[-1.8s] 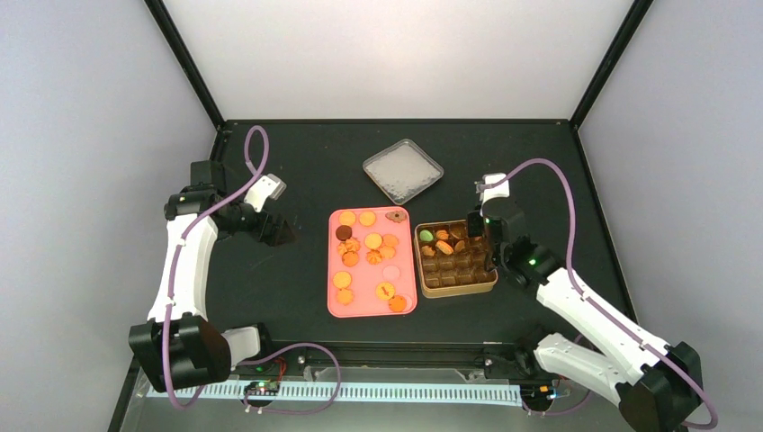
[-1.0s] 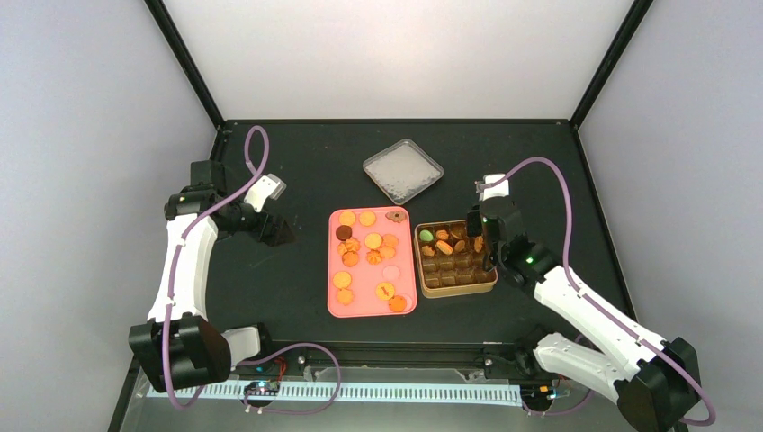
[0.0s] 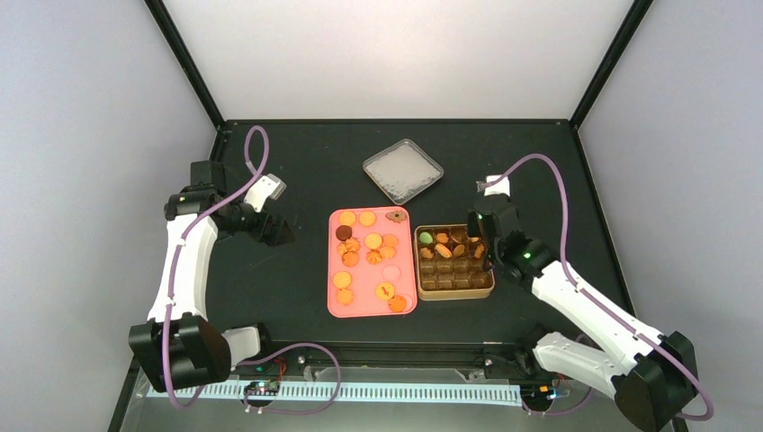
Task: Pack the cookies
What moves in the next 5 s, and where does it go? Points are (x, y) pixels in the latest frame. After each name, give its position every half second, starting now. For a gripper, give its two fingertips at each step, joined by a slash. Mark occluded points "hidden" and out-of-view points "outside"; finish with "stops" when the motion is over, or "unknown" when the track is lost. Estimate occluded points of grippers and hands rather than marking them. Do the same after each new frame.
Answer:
metal tongs: (479, 216) (480, 216) (484, 210) (482, 218) (481, 211) (422, 226) (352, 261) (332, 273) (330, 278) (332, 272) (335, 263)
right gripper: (472, 233)/(484, 233) (472, 233)/(484, 233) (476, 230)/(488, 232) (473, 237)/(485, 237) (473, 231)/(485, 232) (418, 239)/(429, 240) (349, 271)/(360, 268) (331, 283)/(341, 279) (329, 288)/(340, 283) (331, 283)/(341, 279) (332, 275)/(343, 271)

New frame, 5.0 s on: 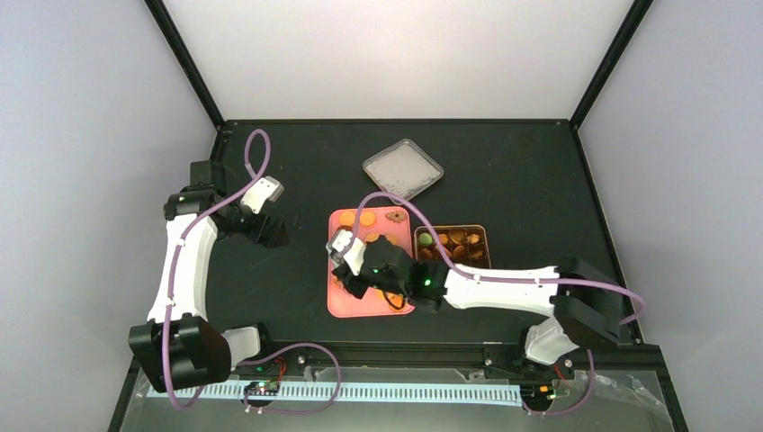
orange flower cookie: (340, 283) hidden hidden hidden hidden (427, 267) hidden hidden hidden hidden hidden
round dark orange cookie: (397, 304) (397, 304) (397, 304) (397, 304) (397, 304) (397, 304) (397, 304) (398, 303) (398, 301) (400, 295) (425, 274)
metal tongs: (335, 263) (381, 254) (426, 246) (424, 245) (424, 245) (424, 242) (399, 253) (383, 264) (389, 268) (395, 268) (421, 247)
right gripper: (333, 274)/(343, 271) (379, 268)/(390, 264) (425, 261)/(436, 258) (424, 261)/(435, 257) (424, 259)/(435, 256) (424, 256)/(434, 253) (396, 262)/(407, 259) (379, 270)/(390, 267) (385, 274)/(396, 272) (392, 276)/(402, 273) (417, 258)/(428, 255)

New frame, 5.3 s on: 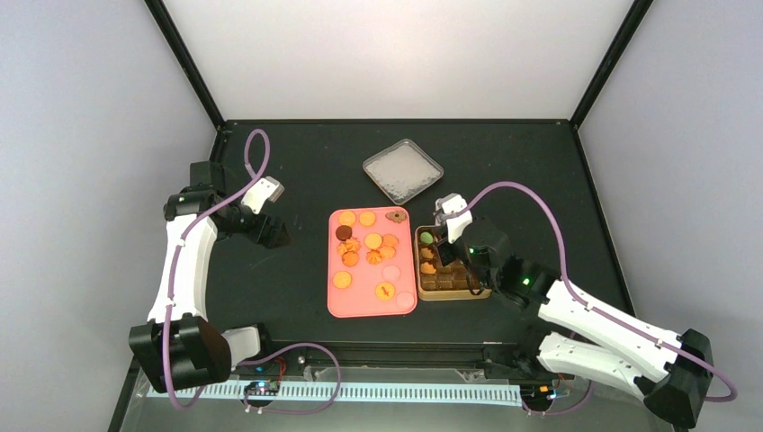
metal tongs: (442, 235) (442, 237) (429, 233) (416, 229) (372, 243) (329, 256) (328, 253) (331, 251) (335, 254) stops
left gripper: (288, 236)/(280, 247) (288, 236)/(280, 247) (288, 236)/(280, 247) (288, 236)/(280, 247) (280, 235)/(271, 246) stops
right gripper: (438, 248)/(449, 246) (439, 252)/(451, 249) (427, 245)/(438, 243) (415, 238)/(426, 236) (370, 251)/(381, 248) (327, 265)/(337, 260) (327, 263)/(338, 258) (330, 262)/(340, 257) (333, 266)/(344, 261) (336, 270)/(347, 265) (335, 263)/(346, 258)

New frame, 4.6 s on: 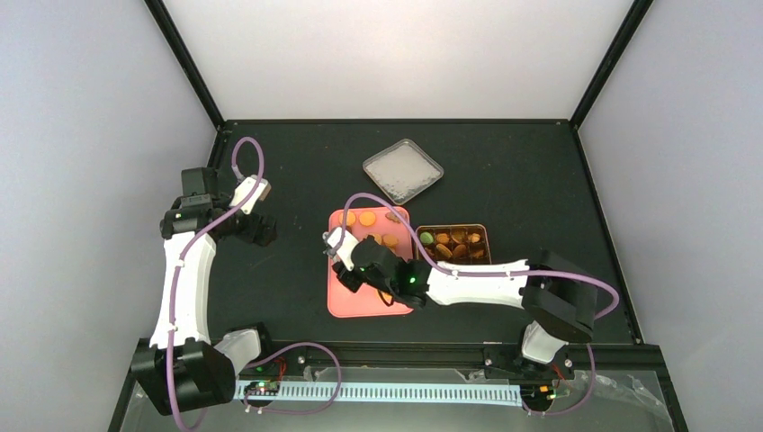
metal tongs: (337, 259) (338, 252) (339, 246) (342, 252) (346, 253) (354, 243) (362, 232) (370, 222) (376, 216) (380, 220) (390, 214)
right gripper: (335, 270)/(346, 265) (335, 261)/(346, 256) (335, 254)/(346, 249) (339, 258)/(350, 255) (344, 259)/(355, 257) (352, 249)/(362, 247) (359, 239)/(370, 237) (367, 229)/(377, 227) (372, 223)/(383, 221) (376, 227)/(386, 224) (386, 223)/(397, 221)

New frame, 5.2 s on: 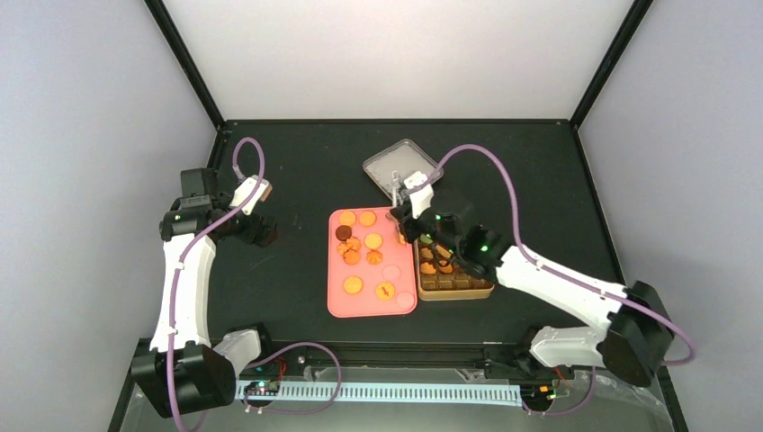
small round orange cookie: (403, 239) (444, 258) (461, 266) stops
metal tongs: (398, 206) (441, 223) (458, 230) (454, 228) (453, 229) (457, 228) (462, 227) (467, 223) (460, 214) (421, 211) (363, 217)
right gripper: (395, 217)/(405, 216) (435, 236)/(447, 234) (452, 243)/(464, 241) (449, 242)/(461, 239) (448, 242)/(460, 239) (452, 240)/(464, 239) (455, 239)/(467, 239) (460, 239)/(471, 240) (454, 230)/(466, 233) (417, 223)/(429, 224) (361, 222)/(372, 220)

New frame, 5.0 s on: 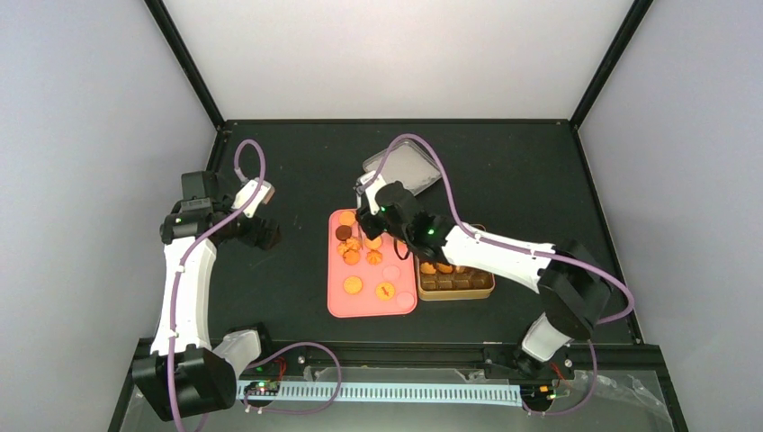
metal tongs: (360, 217) (365, 228) (364, 226) (360, 223) (367, 225) (375, 228) (383, 231) (386, 233) (387, 234) (391, 236) (371, 234)
left gripper: (280, 237)/(271, 248) (280, 239)/(271, 251) (280, 239)/(271, 251) (280, 239)/(271, 251) (280, 239)/(271, 251) (281, 239)/(271, 251) (281, 239)/(272, 251) (281, 239)/(272, 251) (281, 240)/(272, 252) (287, 240)/(276, 252) (311, 226)/(317, 259)
right gripper: (358, 222)/(368, 220) (361, 234)/(372, 231) (360, 232)/(371, 229) (358, 230)/(369, 227) (364, 230)/(374, 230) (371, 230)/(380, 233) (379, 230)/(387, 237) (381, 231)/(389, 238) (382, 232)/(391, 239) (385, 234)/(393, 240) (369, 232)/(375, 239)

